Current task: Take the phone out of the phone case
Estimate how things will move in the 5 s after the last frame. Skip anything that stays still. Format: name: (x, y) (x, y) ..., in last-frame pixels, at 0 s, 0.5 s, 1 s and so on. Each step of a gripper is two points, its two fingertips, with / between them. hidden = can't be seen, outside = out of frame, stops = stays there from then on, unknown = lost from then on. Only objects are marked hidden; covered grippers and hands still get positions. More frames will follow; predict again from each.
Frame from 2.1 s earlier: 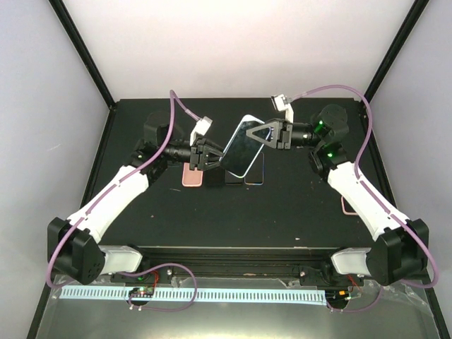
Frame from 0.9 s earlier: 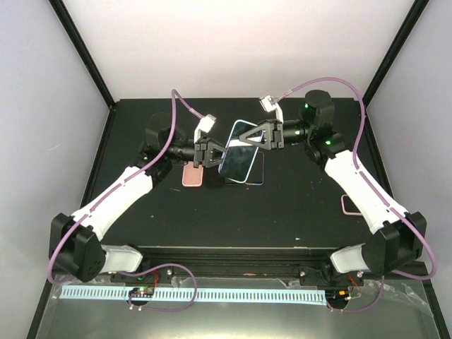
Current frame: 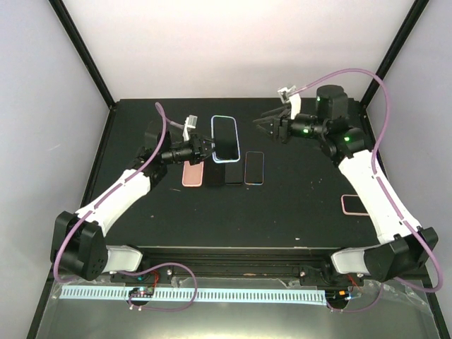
light blue phone case: (225, 139) (223, 141) (222, 142) (221, 140) (220, 136) (221, 136) (217, 141) (210, 144) (193, 147) (174, 156) (170, 166)
black phone: (225, 138) (224, 140) (223, 140) (222, 139) (222, 135) (223, 134) (228, 126) (234, 118) (238, 121) (242, 125) (242, 126)
left gripper: (215, 142)/(215, 150) (214, 143)/(214, 150) (213, 145)/(213, 151) (211, 145)/(211, 151) (210, 143)/(210, 149) (210, 143)/(210, 149) (211, 147)/(209, 150) (209, 149)/(207, 151) (191, 152)/(190, 154) (173, 160)/(171, 162) (168, 169)/(166, 171)
right gripper: (254, 121)/(261, 114) (234, 148)/(240, 143) (219, 158)/(225, 151) (214, 158)/(222, 151) (216, 151)/(224, 144) (218, 148)/(226, 142) (225, 139)/(232, 134) (233, 131)/(239, 126) (237, 133)/(244, 129) (241, 136)/(247, 131) (242, 137)/(248, 132)

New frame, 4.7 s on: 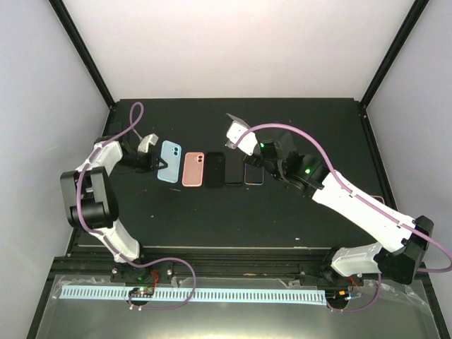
black phone: (242, 126) (242, 126) (241, 127) (241, 128) (242, 128) (240, 127) (236, 126) (230, 125) (224, 123) (219, 120) (215, 114)
left gripper: (168, 165)/(166, 167) (169, 172)/(166, 174) (171, 170)/(168, 172) (172, 170)/(169, 172) (166, 163)/(160, 165) (175, 134)/(169, 142) (196, 113)/(190, 124) (207, 113)/(202, 122) (215, 120)/(210, 126) (216, 119)/(213, 122) (212, 111)/(211, 114)
right gripper: (242, 136)/(248, 132) (242, 137)/(248, 133) (241, 138)/(247, 133) (241, 138)/(247, 133) (242, 138)/(248, 133) (239, 136)/(245, 134) (235, 135)/(240, 136) (230, 136)/(234, 137) (224, 137)/(229, 138) (223, 133)/(227, 135) (226, 128)/(231, 130)

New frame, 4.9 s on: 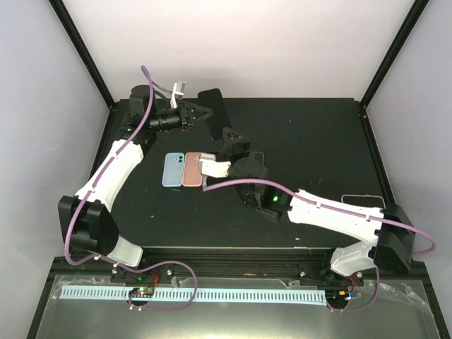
black phone: (215, 114) (215, 113) (231, 117) (240, 123) (244, 124) (264, 132) (276, 155) (278, 166) stops
left gripper: (213, 112)/(211, 114) (212, 110)/(211, 113) (227, 115)/(226, 117) (236, 122)/(235, 124) (239, 123)/(238, 127) (239, 122)/(233, 111) (234, 117)/(224, 106) (230, 115)/(219, 105) stops
right gripper: (225, 128)/(229, 131) (234, 131)/(245, 128) (245, 133)/(253, 125) (247, 132)/(250, 128) (250, 131)/(253, 130) (270, 139)/(272, 139) (282, 156)/(284, 157) (284, 164)/(286, 166) (282, 166)/(284, 168) stops

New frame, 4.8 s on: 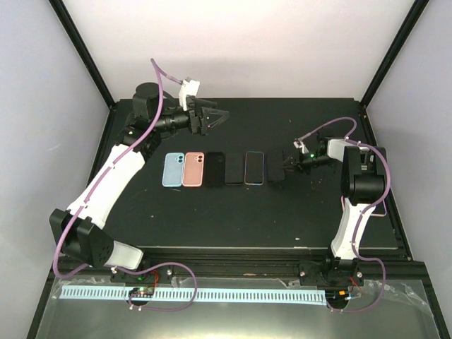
phone in pale pink case: (364, 205) (364, 205) (364, 205) (364, 205) (364, 205) (364, 205) (364, 205) (365, 201) (364, 199) (354, 196) (332, 189)
left gripper: (230, 113)/(218, 104) (230, 114)/(218, 105) (230, 115)/(219, 106) (230, 117)/(219, 107) (229, 119)/(219, 109) (229, 121)/(220, 110) (227, 119)/(219, 109) (228, 118)/(221, 109) (226, 115)/(219, 108) (225, 117)/(219, 113) (227, 138)/(223, 136)
right gripper: (280, 165)/(283, 168) (279, 162)/(283, 172) (279, 159)/(285, 169) (288, 162)/(297, 167) (313, 180)/(323, 187) (348, 204)/(358, 207) (356, 205)/(364, 208) (358, 201)/(364, 205) (357, 200)/(362, 204) (349, 199)/(354, 202) (332, 194)/(336, 197)

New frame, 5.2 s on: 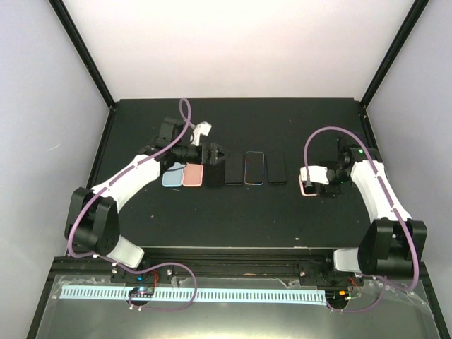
phone in pale pink case: (321, 184) (296, 187) (283, 194) (280, 200) (279, 198) (270, 178) (256, 144) (241, 110) (238, 103) (240, 106) (245, 111)
left gripper: (230, 153)/(225, 151) (248, 172)/(246, 170) (260, 185)/(258, 184) (265, 192)/(263, 193) (264, 190)/(262, 192) (255, 174)/(254, 176) (241, 148)/(240, 149) (227, 122)/(225, 123) (224, 119)/(222, 118) (226, 122)/(225, 120) (231, 126)/(229, 124)
right gripper: (322, 191)/(326, 194) (299, 194)/(302, 198) (286, 202)/(289, 205) (282, 207)/(286, 210) (281, 206)/(285, 210) (276, 189)/(282, 194) (266, 161)/(276, 166) (256, 133)/(271, 138) (257, 111)/(263, 105) (252, 104)/(256, 100) (249, 102)/(252, 102)

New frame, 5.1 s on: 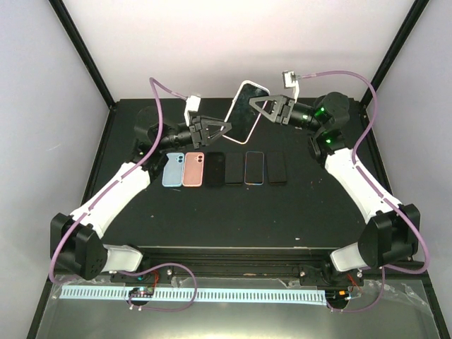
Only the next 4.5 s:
phone in pale pink case: (246, 112) (249, 115) (254, 120) (254, 123) (254, 124) (254, 124) (255, 124) (256, 124) (256, 125) (253, 128)
left gripper: (232, 127)/(230, 124) (230, 132)/(228, 127) (226, 140)/(224, 132) (230, 145)/(228, 139) (233, 148)/(231, 143) (234, 148)/(232, 145) (233, 146)/(231, 143) stops
right gripper: (249, 101)/(252, 102) (253, 104)/(256, 104) (258, 108)/(261, 109) (258, 112)/(261, 113) (259, 113)/(262, 114) (259, 113)/(262, 114) (260, 112)/(263, 113) (261, 113)/(263, 113) (261, 114)/(263, 114) (256, 117)/(259, 118)

